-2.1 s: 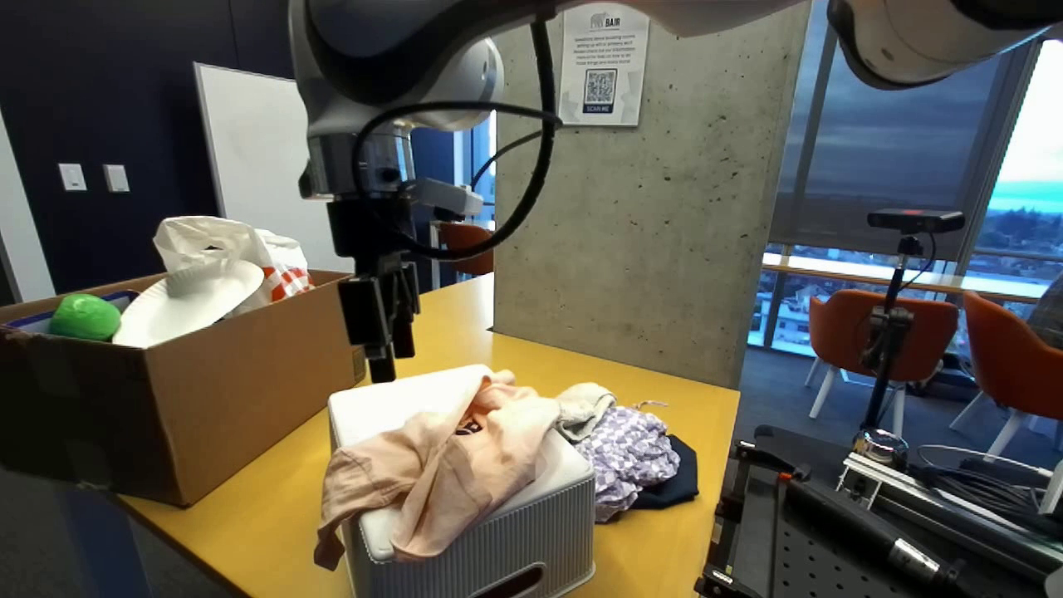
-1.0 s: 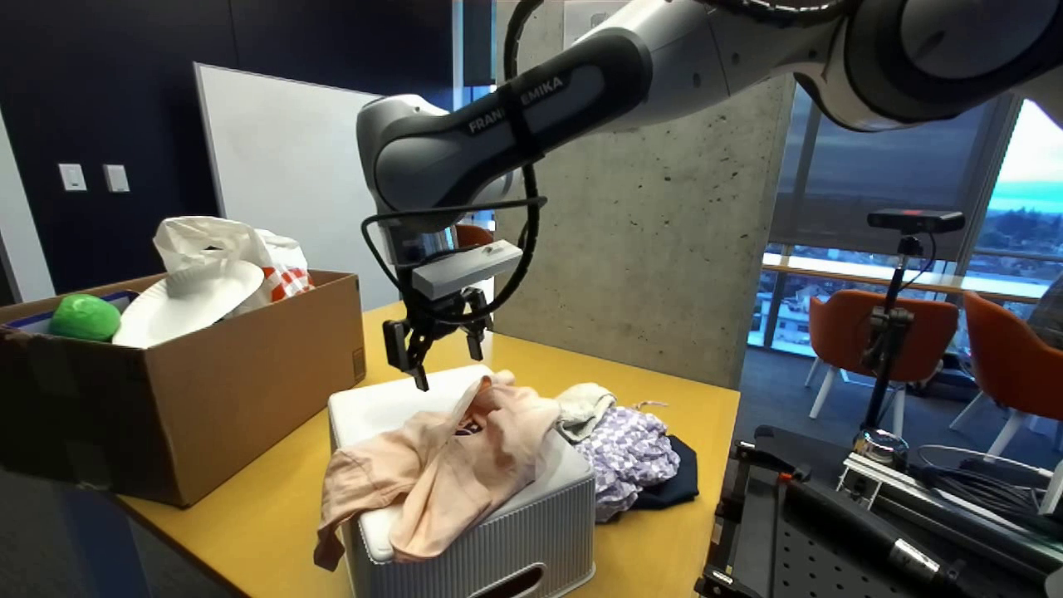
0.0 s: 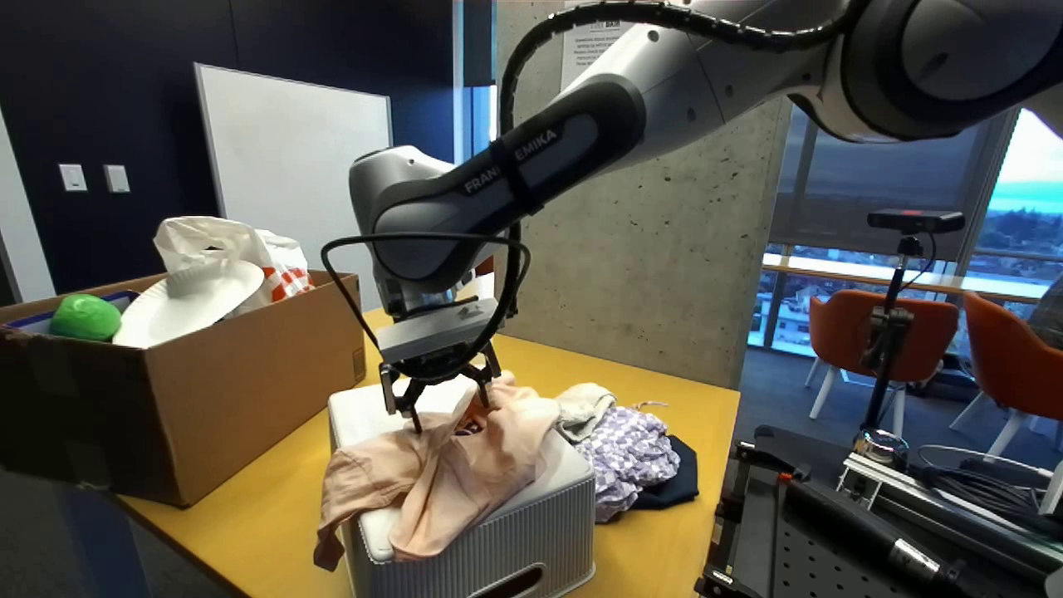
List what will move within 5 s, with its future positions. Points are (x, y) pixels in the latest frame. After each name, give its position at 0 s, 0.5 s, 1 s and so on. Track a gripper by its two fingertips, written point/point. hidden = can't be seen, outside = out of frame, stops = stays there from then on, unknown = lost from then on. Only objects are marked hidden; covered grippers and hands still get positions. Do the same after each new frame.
peach T-shirt: (443, 463) (442, 454) (441, 445) (433, 435) (412, 423) (409, 414) (442, 410) (450, 381) (418, 311) (410, 233) (417, 207)
gripper: (483, 404)/(423, 427) (464, 426)/(432, 437) (449, 417)/(444, 418) (450, 357)/(445, 359) (426, 314)/(421, 316) (385, 328)/(378, 330) (437, 319)/(429, 322) (451, 265)/(444, 266) (418, 229)/(411, 230) (419, 112)/(412, 112) (426, 121)/(419, 120)

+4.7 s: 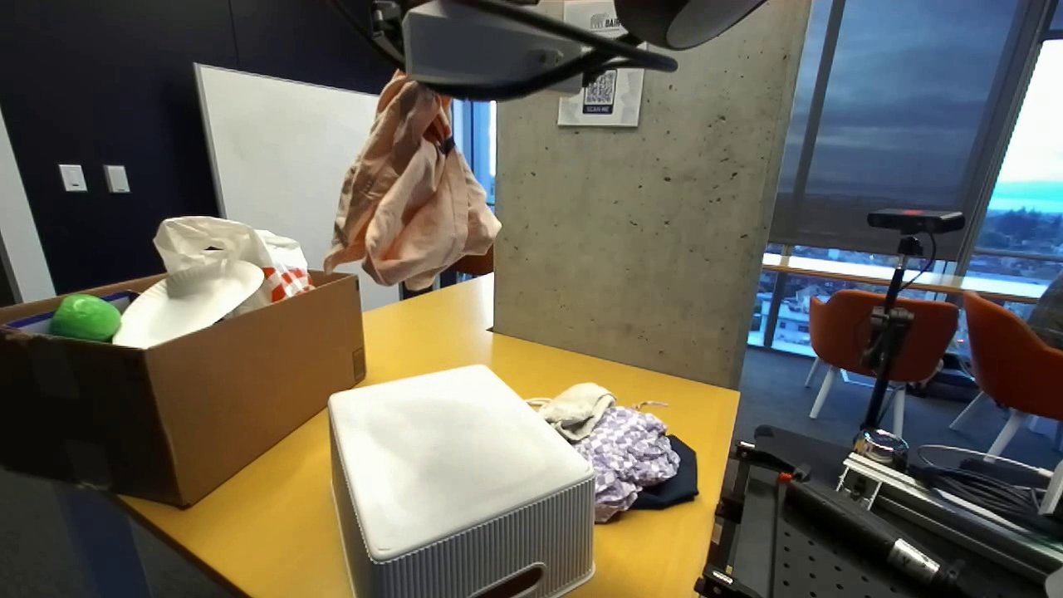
peach T-shirt: (412, 193) (420, 219) (425, 258) (439, 419) (449, 378) (459, 337) (479, 258) (509, 196) (504, 327) (521, 360) (515, 385)
gripper: (429, 84)/(422, 83) (431, 123)/(425, 122) (439, 143)/(434, 140) (446, 302)/(441, 302) (465, 403)/(460, 404) (461, 307)/(455, 306) (490, 117)/(483, 114) (525, 102)/(520, 99) (503, 247)/(499, 246) (532, 276)/(527, 276) (504, 317)/(500, 318)

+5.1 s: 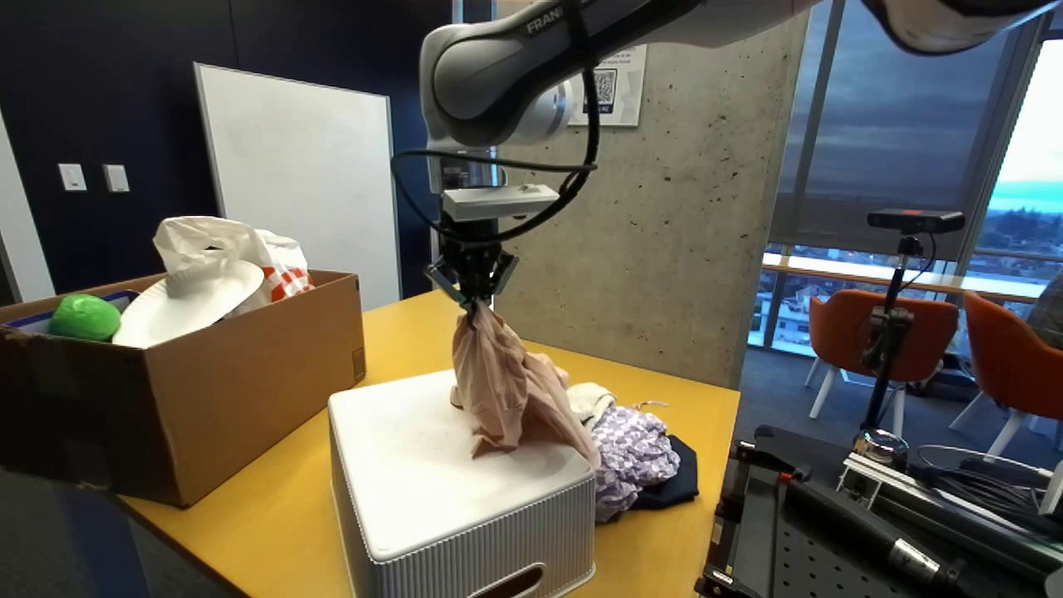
peach T-shirt: (513, 392) (478, 399) (450, 406) stops
gripper: (481, 324)/(476, 325) (434, 320)/(429, 321) (444, 301)/(417, 308) (490, 298)/(439, 318) (512, 331)/(465, 359) (502, 346)/(456, 376) (478, 346)/(430, 378) (471, 365)/(430, 394) (447, 378)/(432, 389) (442, 378)/(441, 379) (467, 335)/(467, 336)

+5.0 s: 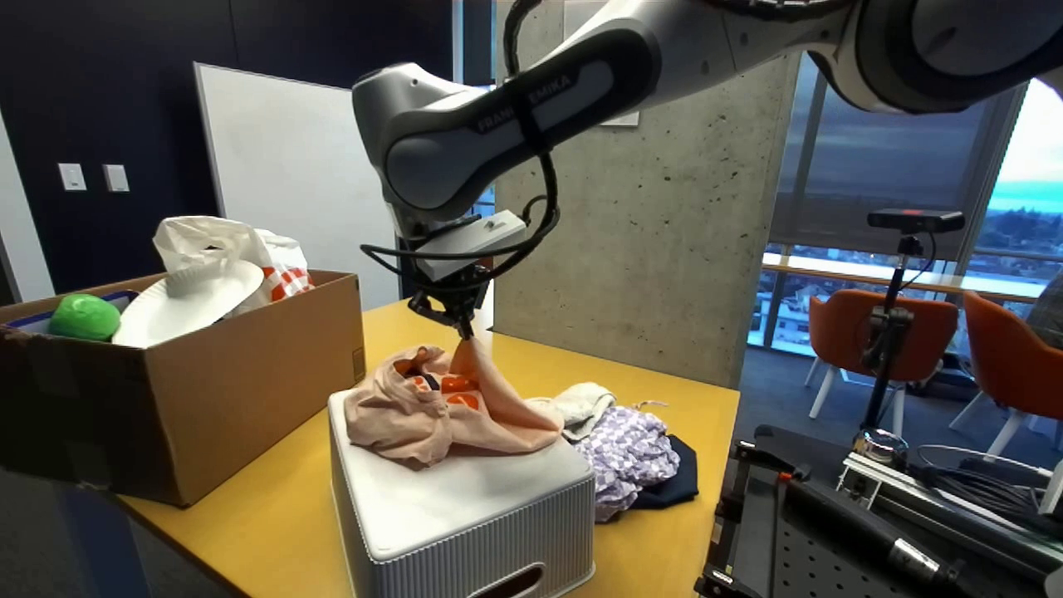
peach T-shirt: (447, 407) (472, 406) (485, 407) (485, 407) (485, 407) (485, 407) (485, 407) (485, 407) (487, 398) (501, 381) (558, 351)
gripper: (467, 335)/(467, 336) (550, 341)/(549, 342) (585, 351)/(570, 361) (544, 322)/(496, 336) (507, 338)/(447, 346) (485, 355)/(427, 362) (457, 364)/(406, 370) (435, 372)/(417, 374) (442, 328)/(440, 328) (493, 283)/(492, 283) (602, 247)/(600, 247)

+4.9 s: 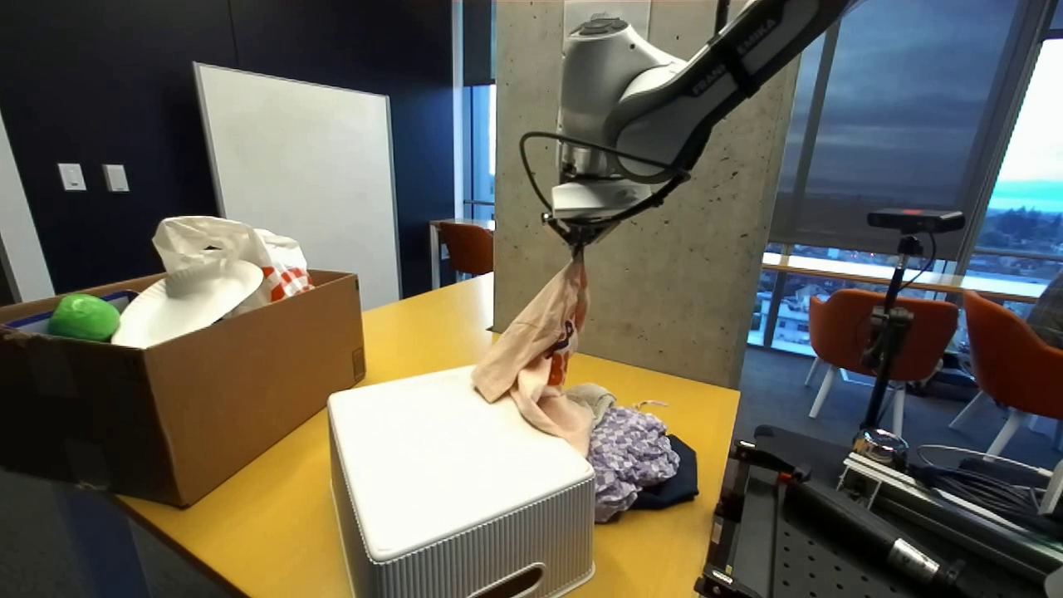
peach T-shirt: (541, 357) (604, 335) (554, 339) (510, 346) (504, 334) (591, 304) (554, 328) (522, 355) (492, 382) (463, 408) (456, 430)
gripper: (577, 257)/(575, 258) (624, 217)/(622, 217) (542, 216)/(540, 216) (462, 194)/(460, 194) (489, 11)/(485, 9) outside outside (526, 29)/(521, 26) (468, 107)/(465, 106) (451, 147)/(448, 146) (457, 202)/(455, 201)

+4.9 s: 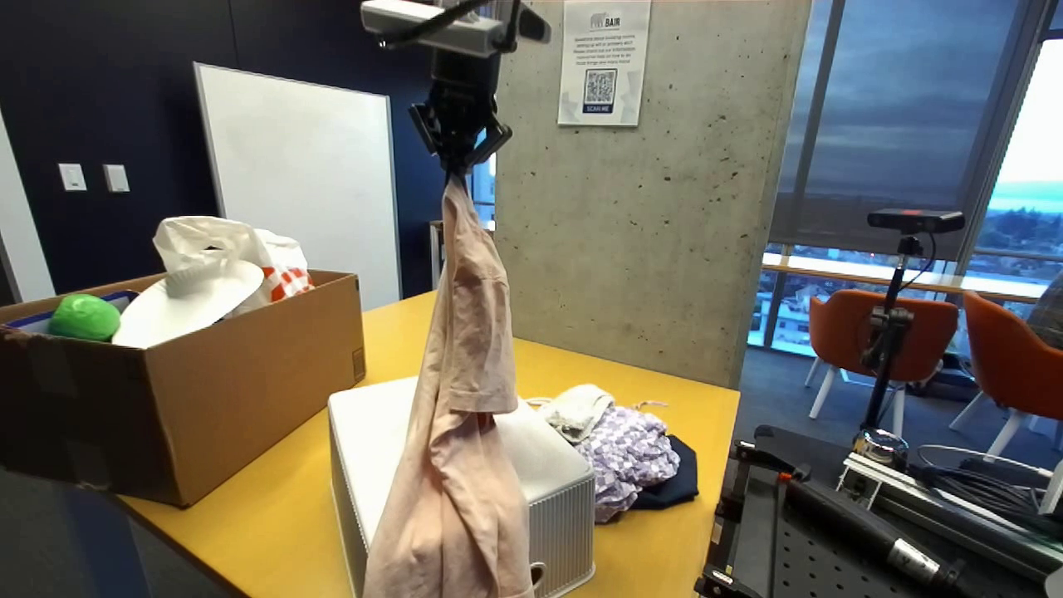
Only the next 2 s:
peach T-shirt: (455, 427) (461, 447) (472, 472) stops
gripper: (456, 193)/(454, 193) (461, 239)/(460, 239) (473, 268)/(463, 266) (477, 267)/(441, 260) (484, 264)/(431, 260)

